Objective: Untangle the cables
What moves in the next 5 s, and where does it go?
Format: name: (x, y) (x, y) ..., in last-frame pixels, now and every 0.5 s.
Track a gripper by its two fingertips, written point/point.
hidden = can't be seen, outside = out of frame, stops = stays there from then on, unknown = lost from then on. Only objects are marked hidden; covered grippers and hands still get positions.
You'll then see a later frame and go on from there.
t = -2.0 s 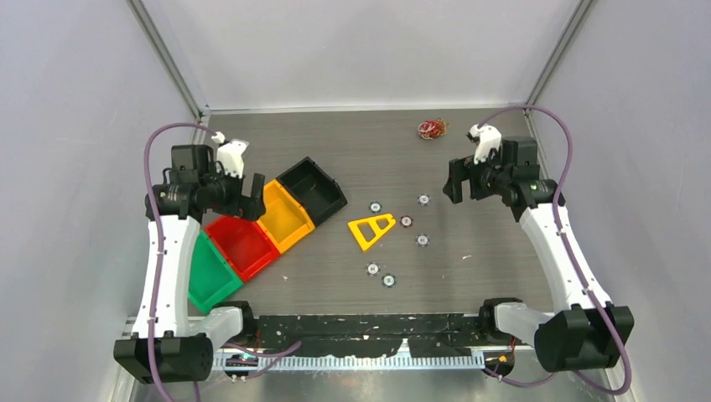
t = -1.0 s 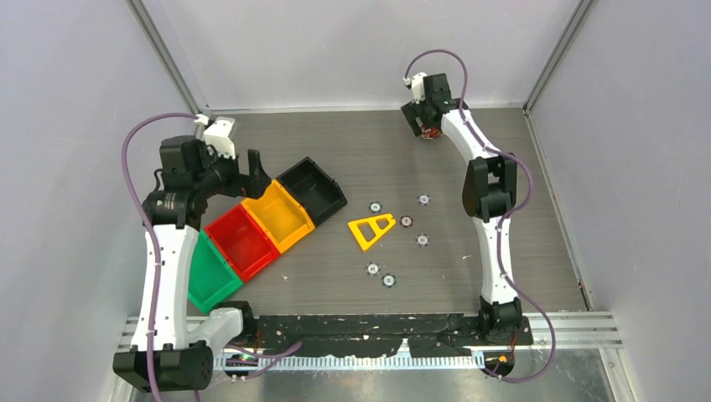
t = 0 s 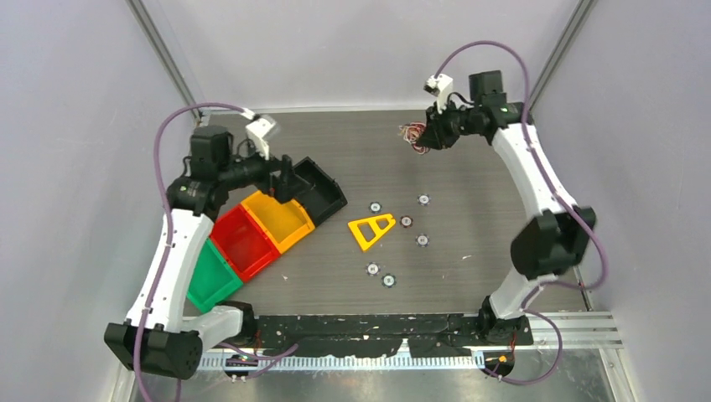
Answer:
long white cable: (414, 137) (382, 209) (371, 202) (376, 193) (383, 189) (388, 192) (391, 197) (373, 188) (370, 193) (437, 193) (504, 180)
yellow cable: (413, 134) (381, 208) (370, 202) (375, 192) (383, 187) (389, 189) (391, 193) (381, 187) (385, 190) (448, 187) (510, 174)
red cable: (416, 137) (385, 207) (378, 200) (379, 192) (383, 185) (386, 184) (387, 187) (401, 181) (426, 178) (479, 170) (507, 163)
dark brown cable: (414, 137) (384, 208) (375, 201) (379, 192) (384, 186) (388, 187) (390, 191) (397, 183) (420, 181) (474, 175) (507, 169)
short white cable: (416, 138) (384, 209) (373, 202) (377, 194) (384, 190) (389, 193) (392, 198) (378, 191) (377, 194) (441, 193) (505, 181)
robot's left gripper: (287, 166)/(310, 185) (372, 192)/(377, 223) (364, 208)/(364, 210) (359, 203)/(360, 204) (382, 194)/(383, 195) (386, 192)/(386, 193) (394, 198)/(394, 199) (370, 200)/(371, 201) (347, 206)/(348, 208) (318, 215)/(319, 216) (339, 204)/(344, 211)
robot's right gripper: (418, 144)/(420, 141) (389, 216)/(389, 213) (411, 200)/(412, 198) (428, 199)/(442, 183) (388, 192)/(397, 187) (390, 191)/(403, 184) (380, 190)/(381, 190) (438, 174)/(439, 174) (498, 162)/(499, 162) (555, 140)/(556, 140) (498, 141)/(499, 141)

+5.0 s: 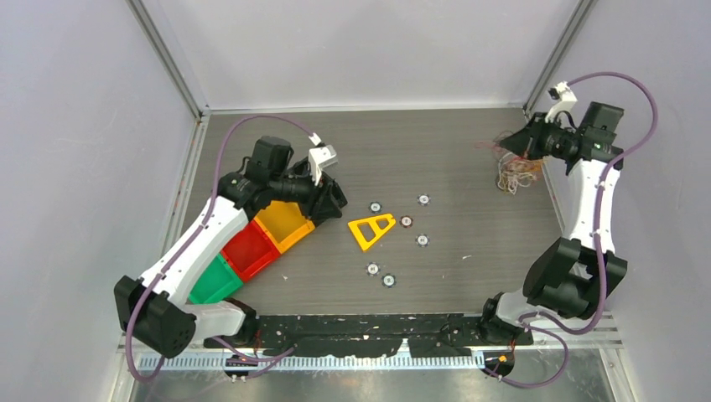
long white cable: (513, 174) (414, 233) (395, 266) (396, 269) (395, 259) (395, 230) (409, 207) (434, 199) (450, 197) (455, 195) (447, 185)
yellow cable: (520, 169) (422, 220) (405, 254) (405, 257) (401, 249) (397, 222) (405, 202) (405, 188) (400, 174) (388, 163) (403, 200)
red cable: (513, 160) (449, 196) (434, 240) (433, 245) (427, 242) (413, 233) (425, 216) (452, 205) (468, 199) (469, 193) (455, 183)
dark brown cable: (514, 165) (442, 203) (423, 240) (422, 244) (418, 241) (410, 230) (422, 212) (446, 198) (461, 193) (462, 188) (451, 181)
short white cable: (514, 175) (417, 229) (400, 263) (400, 265) (400, 257) (400, 232) (417, 209) (442, 201) (458, 197) (461, 195) (452, 186)
robot's left gripper: (338, 206)/(342, 213) (344, 190)/(352, 204) (367, 219)/(375, 231) (374, 245)/(383, 257) (372, 241)/(383, 251) (386, 227)/(388, 233) (359, 220)/(359, 221) (337, 198)/(337, 199) (302, 154)/(302, 155) (271, 110)/(271, 110) (342, 186)/(344, 188)
robot's right gripper: (501, 142)/(502, 142) (492, 128)/(493, 127) (464, 207)/(483, 201) (418, 255)/(432, 241) (408, 248)/(409, 248) (401, 223)/(401, 222) (465, 188)/(466, 187) (485, 181)/(486, 181) (487, 192)/(488, 192) (491, 194)/(492, 193) (468, 162)/(470, 161)

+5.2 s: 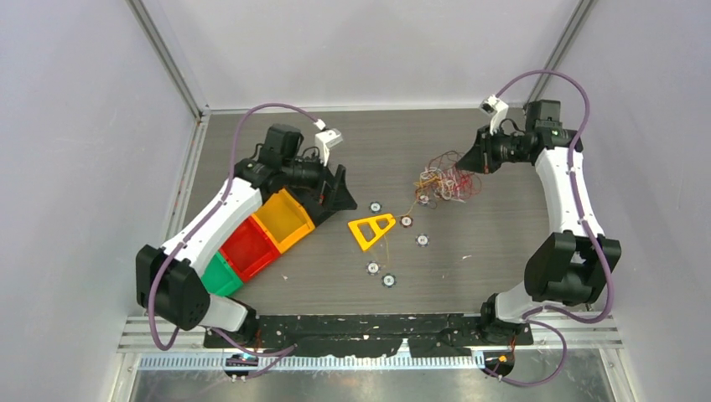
long white cable: (444, 182) (409, 206) (398, 196) (386, 209) (374, 217) (378, 210) (383, 185) (373, 172) (362, 168) (371, 185) (384, 200)
yellow cable: (408, 211) (355, 251) (364, 219) (366, 247) (349, 253) (361, 241) (366, 217) (374, 206) (385, 202) (381, 218) (386, 225)
red cable: (451, 180) (425, 191) (435, 181) (418, 206) (398, 229) (401, 223) (422, 192) (442, 187) (456, 194) (439, 201) (437, 202)
dark brown cable: (448, 179) (419, 191) (429, 182) (401, 203) (383, 217) (388, 213) (411, 189) (433, 190) (449, 201) (423, 208) (421, 210)
short white cable: (449, 183) (417, 203) (414, 191) (395, 208) (379, 218) (383, 212) (416, 190) (442, 188) (458, 195) (439, 200) (437, 201)
robot's left gripper: (342, 189)/(357, 205) (388, 187)/(398, 203) (362, 207)/(362, 208) (375, 207)/(375, 208) (379, 203)/(380, 203) (377, 196)/(377, 196) (347, 179)/(347, 180) (317, 153)/(317, 154) (306, 138)/(306, 139) (354, 146)/(354, 146) (376, 166)/(376, 167)
robot's right gripper: (456, 166)/(457, 165) (429, 170)/(429, 169) (486, 159)/(487, 159) (444, 184)/(464, 176) (381, 208)/(401, 196) (384, 211)/(388, 210) (435, 184)/(436, 183) (480, 181)/(481, 181) (475, 184)/(484, 183) (448, 167)/(465, 156) (383, 192)/(387, 172)

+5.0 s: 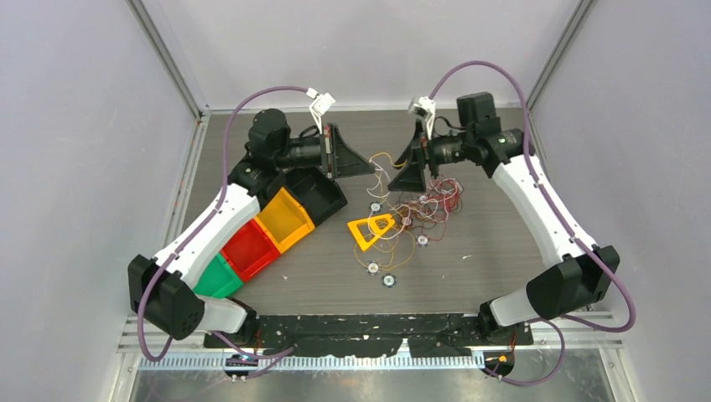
long white cable: (386, 200) (378, 202) (380, 209) (385, 215) (388, 221) (390, 220) (390, 223) (387, 209) (383, 204) (379, 200) (384, 207)
yellow cable: (387, 225) (385, 224) (384, 222) (384, 222) (384, 223) (384, 223) (384, 225) (378, 241) (367, 253) (357, 265) (355, 267)
red cable: (437, 202) (437, 203) (437, 204) (437, 205) (437, 205) (437, 205) (437, 206) (432, 208) (426, 207) (420, 207) (420, 206)
short white cable: (437, 201) (437, 201) (437, 202) (437, 204) (436, 206) (437, 205) (437, 206) (431, 209) (426, 209) (420, 209) (418, 209)
robot's left gripper: (375, 167)/(375, 168) (373, 159)/(373, 159) (326, 150)/(336, 177) (366, 194)/(364, 227) (364, 203)/(364, 203) (350, 189)/(352, 225) (379, 190)/(379, 192) (351, 106)/(352, 107) (271, 40)/(272, 41) (330, 158)/(331, 159) (356, 164)/(356, 165)
robot's right gripper: (389, 187)/(393, 167) (371, 198)/(371, 196) (375, 205)/(375, 204) (377, 218)/(376, 218) (382, 223)/(382, 222) (384, 217)/(384, 216) (381, 221)/(381, 220) (380, 221)/(383, 217) (391, 206)/(391, 206) (392, 164)/(392, 163) (382, 175)/(382, 174)

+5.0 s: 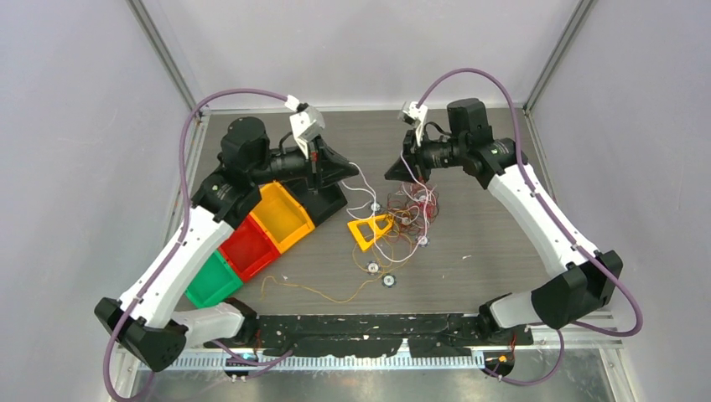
long white cable: (391, 211) (313, 174) (275, 208) (331, 178) (325, 181) (318, 184) (317, 185) (317, 185) (316, 184) (311, 181) (305, 182)
robot's left gripper: (359, 168)/(359, 168) (259, 134)/(260, 134) (227, 190)/(228, 190) (304, 154)/(304, 154) (292, 158)/(307, 164) (304, 153)/(319, 166) (313, 154)/(318, 156) (306, 150)/(314, 152) (301, 143)/(302, 143) (287, 147)/(287, 148) (286, 153)/(286, 153)
robot's right gripper: (385, 176)/(386, 176) (335, 150)/(335, 150) (292, 174)/(293, 173) (339, 135)/(340, 135) (325, 150)/(326, 150) (315, 147)/(316, 147) (313, 154)/(314, 154) (314, 157)/(314, 157) (313, 156)/(314, 156) (309, 169)/(315, 167) (326, 173)/(345, 165)

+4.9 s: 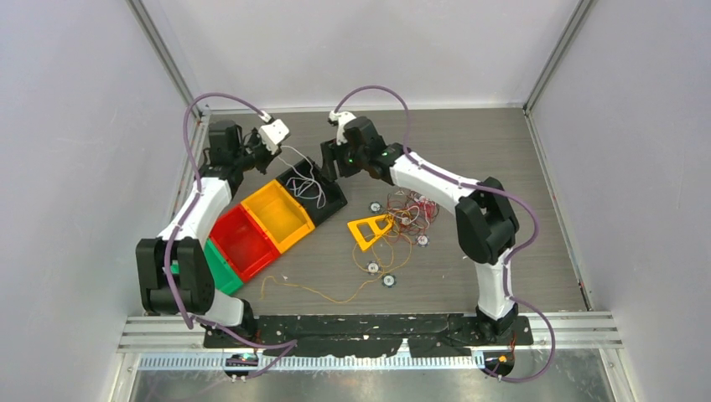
long white cable: (303, 181) (315, 190) (320, 194) (318, 192) (310, 186) (307, 183) (306, 183) (312, 188) stops
yellow cable: (355, 267) (355, 267) (355, 267) (355, 266) (355, 264) (355, 263) (355, 263) (348, 240) (336, 202) (312, 167) (321, 167)
dark brown cable: (408, 210) (408, 210) (408, 210) (408, 210) (409, 212) (410, 213) (411, 214) (416, 213) (422, 210) (429, 203) (430, 199)
short white cable: (418, 212) (420, 208) (421, 207) (421, 210) (421, 213) (421, 214) (419, 216) (423, 218) (431, 218) (434, 211) (439, 203)
robot's left gripper: (282, 150)/(283, 151) (304, 177)/(304, 178) (297, 154)/(309, 177) (335, 215)/(343, 241) (351, 240)/(356, 257) (351, 244)/(360, 254) (360, 247)/(365, 250) (349, 221)/(350, 222) (300, 160)/(301, 160) (239, 113)/(240, 114) (250, 102)/(251, 102)
robot's right gripper: (322, 174)/(340, 166) (350, 169)/(367, 162) (371, 181)/(390, 168) (389, 222)/(406, 207) (397, 221)/(400, 219) (400, 221)/(400, 221) (401, 220)/(402, 219) (413, 216)/(414, 216) (420, 215)/(422, 214) (427, 213)/(430, 212) (441, 207)/(442, 206)

